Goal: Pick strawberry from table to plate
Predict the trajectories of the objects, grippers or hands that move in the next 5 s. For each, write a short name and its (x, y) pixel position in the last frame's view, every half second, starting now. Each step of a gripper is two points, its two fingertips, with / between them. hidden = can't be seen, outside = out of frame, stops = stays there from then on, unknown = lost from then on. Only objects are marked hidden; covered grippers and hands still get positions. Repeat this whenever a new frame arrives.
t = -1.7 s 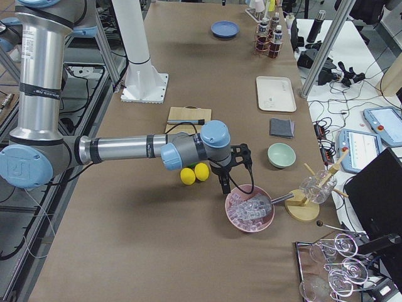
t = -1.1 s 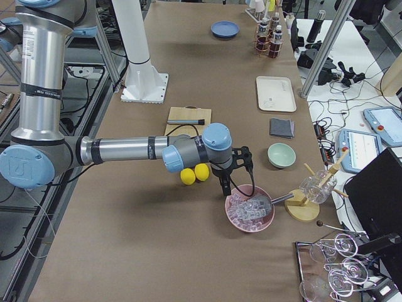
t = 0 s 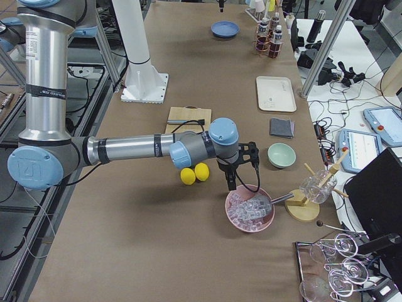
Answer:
blue plate: (225, 29) (225, 29) (225, 29) (227, 30) (232, 33) (236, 38) (235, 60) (230, 78) (226, 83) (221, 88) (219, 91)
right gripper: (232, 190)/(232, 187) (234, 188)/(233, 184) (235, 185)/(234, 182) (237, 182)/(237, 179) (241, 178)/(240, 175) (244, 174)/(244, 171) (246, 166)/(245, 163) (246, 160)/(246, 157) (242, 157)/(243, 154) (238, 154)/(239, 152) (235, 152)/(238, 150)
left gripper: (222, 12)/(222, 11) (223, 17)/(223, 16) (225, 23)/(225, 21) (227, 26)/(227, 24) (231, 27)/(231, 25) (234, 30)/(234, 28) (231, 51)/(231, 49) (225, 68)/(225, 66) (221, 73)/(221, 71) (217, 79)/(217, 76) (216, 81)/(215, 78)

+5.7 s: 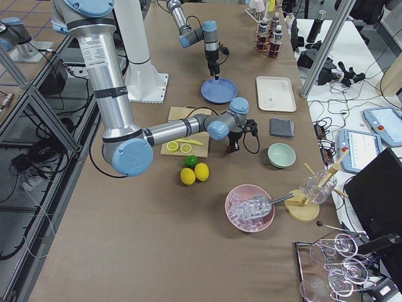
red strawberry: (229, 148) (231, 136) (230, 122) (223, 101) (219, 91) (217, 90) stops
right gripper: (232, 151)/(236, 148) (233, 139)/(238, 136) (232, 124)/(236, 122) (225, 103)/(227, 102) (221, 94)/(223, 93) (221, 93)/(223, 92) (232, 119)/(235, 118) (249, 163)/(253, 162) (250, 190)/(254, 188) (250, 206)/(254, 204) (249, 207)/(254, 204)
left gripper: (217, 80)/(217, 77) (219, 78)/(218, 76) (222, 72)/(221, 70) (229, 57)/(229, 55) (233, 49)/(233, 47) (234, 47)/(234, 45) (234, 32)/(234, 31) (232, 13)/(232, 12) outside outside outside

